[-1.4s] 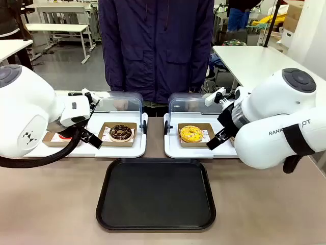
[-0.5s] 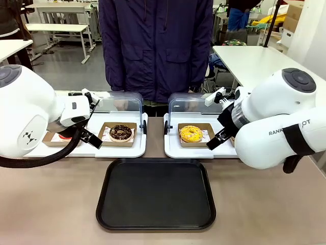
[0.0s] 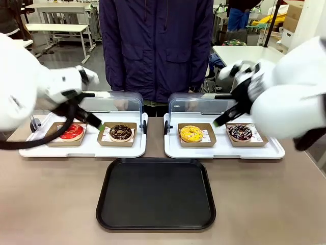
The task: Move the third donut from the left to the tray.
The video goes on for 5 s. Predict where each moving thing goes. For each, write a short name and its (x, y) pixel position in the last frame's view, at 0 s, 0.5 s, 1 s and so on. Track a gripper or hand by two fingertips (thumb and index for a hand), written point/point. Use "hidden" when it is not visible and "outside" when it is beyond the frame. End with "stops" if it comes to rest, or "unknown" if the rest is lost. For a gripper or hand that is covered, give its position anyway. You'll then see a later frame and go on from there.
hand on the right: (186, 107)/(190, 113) (186, 107)/(190, 113) (186, 107)/(189, 113) (185, 107)/(189, 113) (185, 107)/(189, 113) (185, 107)/(189, 113) (185, 107)/(189, 113) (185, 107)/(189, 113) (186, 105)/(189, 112) (186, 101)/(190, 109) (188, 95)/(191, 105)
robot's left gripper: (98, 125)/(80, 116) (38, 89)/(34, 81) (5, 91)/(11, 83) (5, 95)/(13, 86) (8, 96)/(16, 88) stops
robot's right gripper: (236, 111)/(217, 120) (302, 78)/(293, 86) outside outside outside stops

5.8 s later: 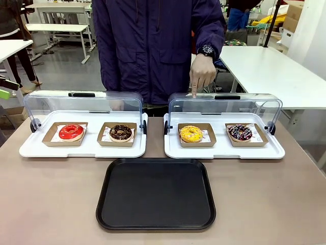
hand on the left: (122, 107)/(119, 112) (113, 107)/(110, 113) (104, 107)/(101, 113) (110, 107)/(106, 113) (120, 106)/(117, 112) stops
robot's right gripper: outside outside outside outside (303, 82)/(310, 100) (245, 111)/(249, 135) (226, 129)/(228, 150) (224, 125)/(227, 147) (213, 125)/(218, 144) (211, 132)/(216, 150) (207, 131)/(211, 149)

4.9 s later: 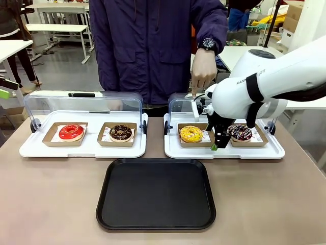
yellow sprinkled donut in a cardboard box: (196, 135) (196, 135) (196, 135) (196, 135) (196, 135) (195, 134) (196, 132) (197, 127) (198, 127) (187, 138) (175, 154)
hand on the right: (193, 84)/(194, 97) (192, 84)/(194, 97) (192, 84)/(194, 97) (192, 84)/(194, 97) (189, 80)/(190, 93) (184, 84)/(186, 94) (185, 101)/(188, 108) (184, 106)/(187, 112) stops
robot's right gripper: (208, 131)/(212, 149) (206, 134)/(210, 151) (206, 137)/(210, 153) (206, 141)/(208, 150) (207, 144)/(208, 147) (207, 146)/(208, 146) (207, 144)/(207, 145) (210, 140)/(210, 140) (215, 142)/(215, 142) (200, 154)/(200, 154) (189, 170)/(189, 171)

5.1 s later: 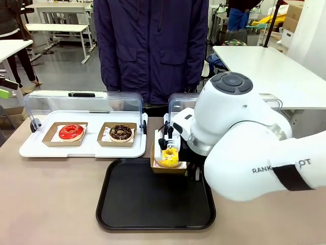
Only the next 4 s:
yellow sprinkled donut in a cardboard box: (172, 158) (167, 171) (166, 178) stops
robot's right gripper: (187, 174)/(187, 175) (182, 188)/(182, 188) (180, 195)/(180, 195) (179, 198)/(179, 199) (177, 192)/(178, 204) (176, 174)/(179, 198) (193, 151)/(197, 178) (190, 156)/(194, 183) (190, 156)/(194, 183)

